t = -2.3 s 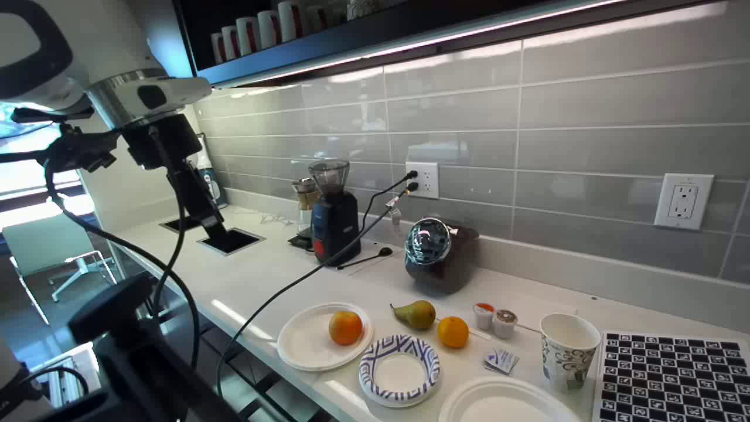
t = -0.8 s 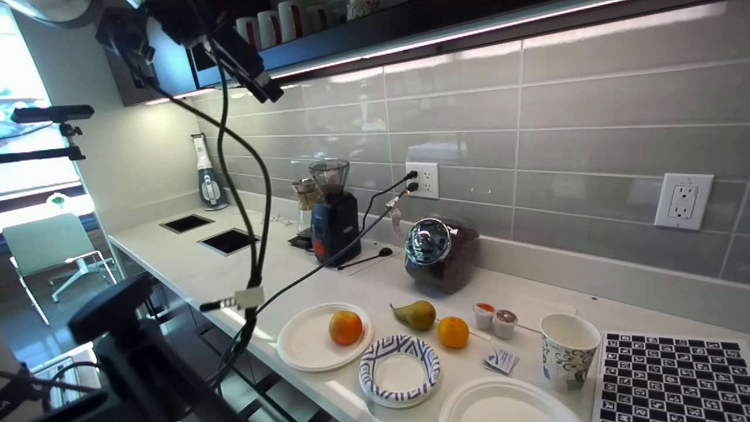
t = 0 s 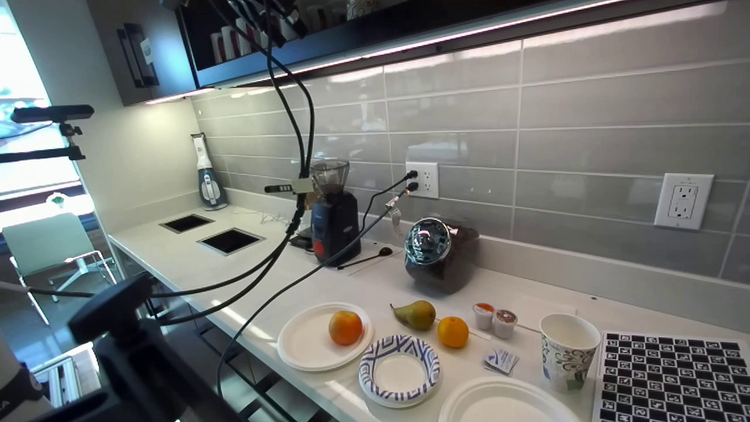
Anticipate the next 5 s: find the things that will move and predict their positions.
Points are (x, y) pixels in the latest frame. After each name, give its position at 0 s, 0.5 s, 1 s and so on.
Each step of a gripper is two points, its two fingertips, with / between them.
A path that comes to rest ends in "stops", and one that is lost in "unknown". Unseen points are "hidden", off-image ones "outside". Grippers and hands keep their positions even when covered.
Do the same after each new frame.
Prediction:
gripper: (305, 35)/(285, 44) outside outside outside outside outside outside outside outside outside outside

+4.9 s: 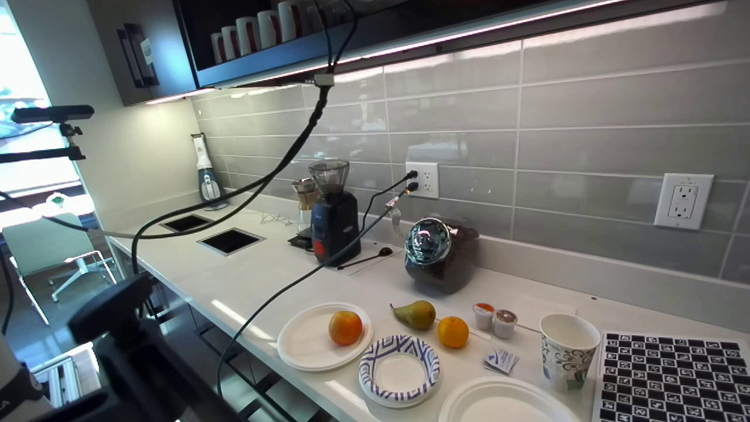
patterned paper cup: (370, 0) hidden hidden (345, 0) (355, 68) (369, 154) (382, 186) (383, 199) (374, 233) (372, 248) (376, 260)
gripper: outside outside outside outside (371, 44)/(367, 43) (383, 143)/(374, 140) (392, 171)/(381, 166) (392, 179)/(382, 175) (385, 220)/(374, 217) (380, 234)/(370, 228) (388, 247)/(378, 241)

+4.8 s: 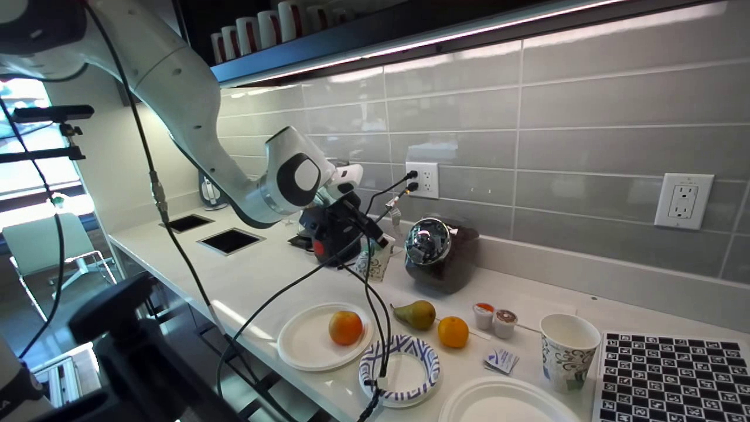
patterned paper cup: (374, 257) (379, 264) (380, 274) (385, 282) stops
gripper: (384, 244)/(373, 238) (389, 250)/(379, 244) (387, 258)/(378, 252) (389, 257)/(375, 248) (366, 261)/(351, 251) (344, 265)/(331, 255) (338, 276)/(321, 267) (344, 295)/(325, 285) (350, 309)/(332, 297) (350, 323)/(333, 307) (353, 326)/(336, 310)

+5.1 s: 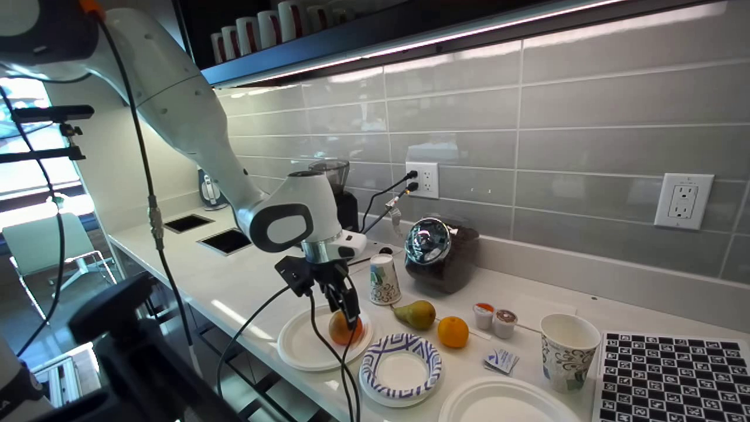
gripper: (353, 327)/(336, 311) (353, 325)/(341, 312) (353, 312)/(349, 307) (351, 314)/(346, 309) (357, 319)/(343, 304) (362, 322)/(344, 306) (367, 323)/(347, 307) (363, 328)/(346, 314) (363, 325)/(346, 312) (364, 313)/(347, 300) (361, 322)/(349, 304)

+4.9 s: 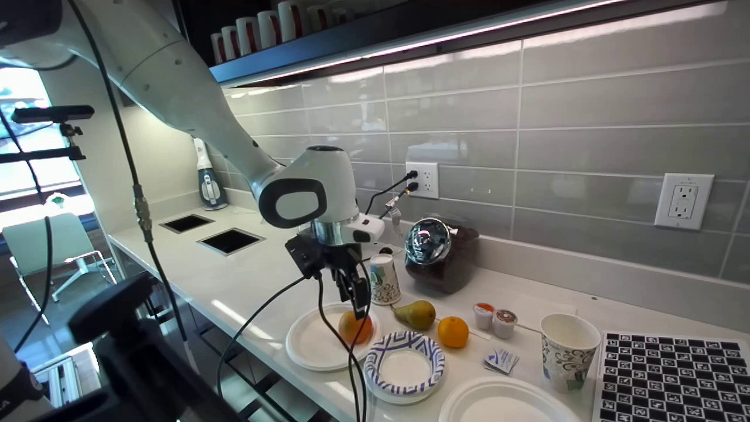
red-orange apple: (356, 327) (356, 326) (356, 325) (356, 325) (356, 325) (357, 325) (355, 325) (358, 317) (366, 326) (379, 333) (393, 339)
gripper: (360, 317)/(347, 301) (362, 325)/(349, 302) (355, 319)/(341, 299) (364, 327)/(347, 310) (368, 332)/(349, 317) (365, 337)/(347, 322) (363, 338)/(346, 323) (367, 332)/(351, 315) (368, 343)/(360, 321) (391, 353)/(385, 327) (396, 360)/(391, 333)

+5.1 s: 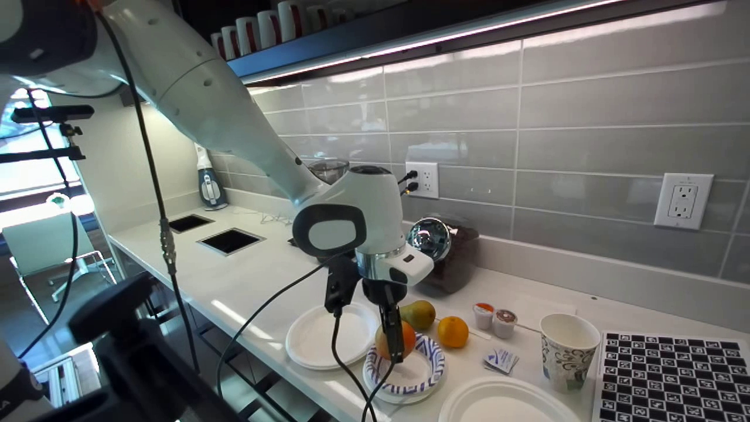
gripper: (397, 360)/(391, 333) (402, 358)/(395, 328) (396, 340)/(391, 312) (369, 317)/(371, 290) (369, 317)/(372, 290) (364, 325)/(372, 299) (363, 333)/(374, 308) (369, 337)/(381, 313) (371, 337)/(382, 314) (366, 333)/(378, 311) (356, 337)/(369, 318)

